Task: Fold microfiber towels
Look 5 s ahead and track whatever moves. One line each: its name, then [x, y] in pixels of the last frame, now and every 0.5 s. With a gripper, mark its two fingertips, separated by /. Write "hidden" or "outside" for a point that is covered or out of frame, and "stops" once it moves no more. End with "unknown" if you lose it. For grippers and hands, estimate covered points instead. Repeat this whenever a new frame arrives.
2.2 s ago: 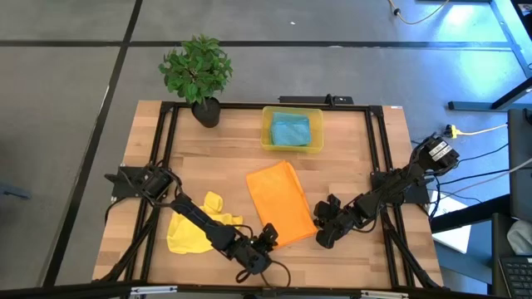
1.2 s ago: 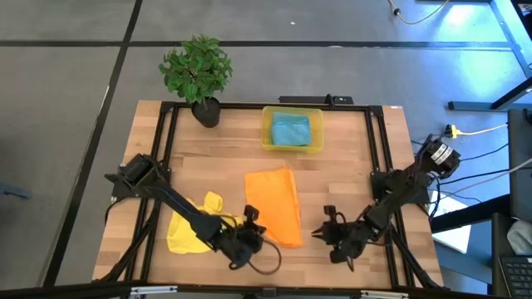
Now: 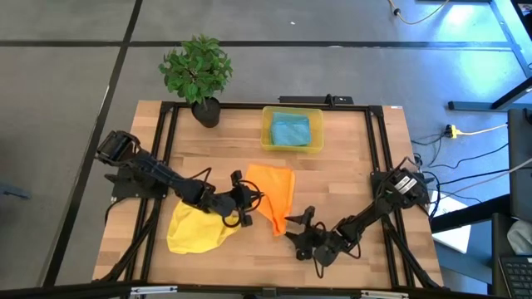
orange microfiber towel: [271, 194] [271, 193] [271, 192] [271, 192] [270, 193] [270, 193] [270, 193] [270, 193] [270, 193] [272, 202] [275, 213]
robot's left gripper: [264, 195]/[264, 195] [266, 190]/[266, 190] [265, 190]/[265, 190] [263, 189]/[263, 189] [263, 189]/[263, 189] [263, 189]/[263, 189] [263, 189]/[263, 189] [263, 190]/[263, 190] [263, 190]/[263, 190] [260, 203]/[260, 203] [246, 239]/[246, 239]
robot's right gripper: [284, 228]/[286, 215] [281, 226]/[283, 213] [278, 220]/[282, 208] [282, 224]/[287, 214] [275, 225]/[279, 215] [270, 229]/[272, 218] [269, 226]/[271, 215] [267, 228]/[268, 217] [267, 227]/[267, 219] [276, 229]/[276, 229] [290, 249]/[290, 248]

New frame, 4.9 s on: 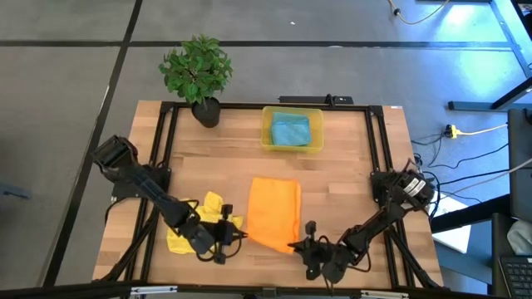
orange microfiber towel: [274, 213] [278, 211] [280, 209] [281, 207] [281, 202] [282, 196] [284, 193] stops
robot's left gripper: [248, 235]/[248, 235] [249, 235]/[249, 235] [261, 208]/[261, 208] [258, 207]/[258, 207] [261, 198]/[261, 198] [257, 189]/[257, 189] [257, 183]/[257, 183] [258, 180]/[259, 184] [261, 194]/[262, 199] [262, 199]/[262, 203] [264, 201]/[264, 205]
robot's right gripper: [289, 247]/[289, 246] [295, 239]/[295, 238] [303, 211]/[303, 211] [295, 211]/[295, 211] [303, 199]/[303, 198] [299, 186]/[299, 186] [299, 183]/[300, 183] [301, 181]/[302, 180] [299, 183]/[303, 175] [304, 177]/[309, 168] [305, 180]/[307, 176]

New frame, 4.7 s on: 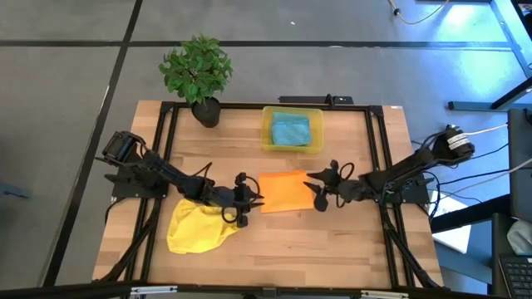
robot's left gripper: [264, 199]/[264, 204] [264, 201]/[264, 205] [262, 204]/[262, 209] [267, 216]/[266, 221] [274, 214]/[272, 221] [269, 207]/[266, 217] [269, 207]/[266, 217] [269, 206]/[266, 216] [268, 208]/[265, 218] [268, 208]/[266, 217] [265, 198]/[265, 207]
robot's right gripper: [303, 182]/[306, 174] [306, 178]/[308, 174] [300, 184]/[301, 180] [302, 217]/[302, 210] [309, 222]/[307, 206] [311, 213]/[309, 199] [309, 206]/[308, 195] [307, 202]/[307, 201] [305, 203]/[305, 202] [299, 203]/[299, 203] [296, 205]/[296, 205]

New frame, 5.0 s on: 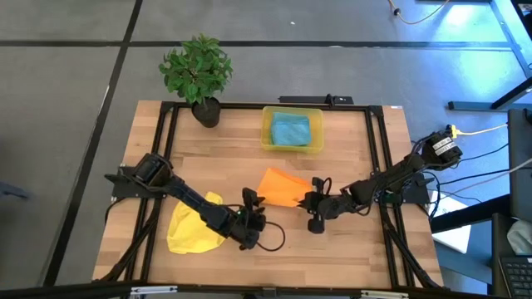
orange microfiber towel: [285, 189] [285, 190] [285, 190] [284, 192] [283, 194] [282, 196] [283, 195] [283, 195] [284, 194] [289, 179] [295, 155]
robot's left gripper: [265, 198]/[265, 207] [262, 196]/[262, 204] [261, 193]/[260, 203] [260, 195]/[260, 197] [259, 202]/[259, 202] [261, 205]/[261, 205] [262, 204]/[262, 204] [262, 204]/[262, 204] [262, 204]/[262, 204] [265, 195]/[265, 195] [272, 147]/[272, 147]
robot's right gripper: [296, 205]/[296, 205] [296, 205]/[296, 205] [296, 206]/[296, 206] [297, 207]/[297, 206] [301, 209]/[301, 202] [296, 223]/[296, 207] [291, 221]/[291, 207] [299, 215]/[299, 206] [301, 211]/[301, 211] [306, 204]/[306, 203] [319, 153]/[319, 152]

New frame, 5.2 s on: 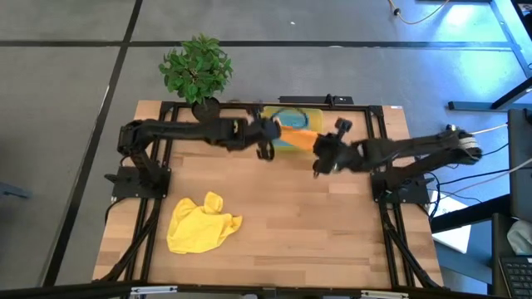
orange microfiber towel: [298, 139] [295, 115] [293, 106] [293, 113] [293, 124] [293, 130] stops
robot's left gripper: [272, 126]/[272, 126] [273, 96]/[273, 96] [272, 94]/[272, 94] [270, 106]/[270, 106] [269, 131]/[269, 131] [269, 139]/[268, 143] [274, 130]/[273, 136] [288, 134]/[287, 139] [290, 137]/[290, 142] [268, 152]/[268, 157] [248, 194]/[248, 199]
robot's right gripper: [320, 136]/[320, 136] [318, 101]/[318, 100] [316, 95]/[316, 95] [314, 106]/[314, 105] [312, 128]/[312, 127] [316, 144]/[317, 138] [310, 132]/[313, 123] [296, 131]/[296, 125] [292, 133]/[293, 129] [296, 120]/[297, 116] [293, 152]/[292, 147]

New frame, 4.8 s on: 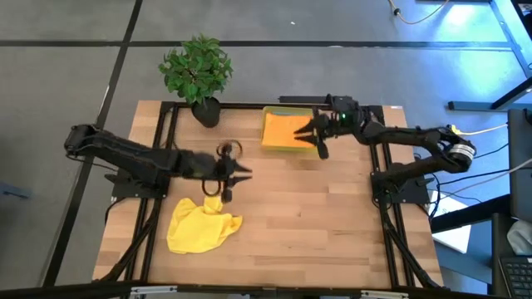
yellow microfiber towel: [200, 225] [200, 225] [200, 225] [200, 225] [200, 225] [201, 226] [205, 228] [205, 228] [209, 223] [238, 201] [250, 197]
robot's left gripper: [253, 171]/[253, 176] [250, 207]/[250, 212] [245, 214]/[246, 219] [229, 208]/[230, 212] [206, 202]/[207, 207] [201, 209]/[201, 214] [207, 213]/[206, 221] [207, 210]/[208, 217] [211, 209]/[211, 211] [234, 195]/[234, 195] [245, 195]/[245, 195]
robot's right gripper: [294, 136]/[294, 131] [295, 178]/[294, 173] [298, 198]/[296, 192] [299, 203]/[297, 197] [299, 204]/[297, 198] [299, 204]/[297, 198] [299, 204]/[297, 198] [299, 204]/[297, 199] [299, 204]/[297, 198] [298, 199]/[297, 193] [284, 204]/[281, 193]

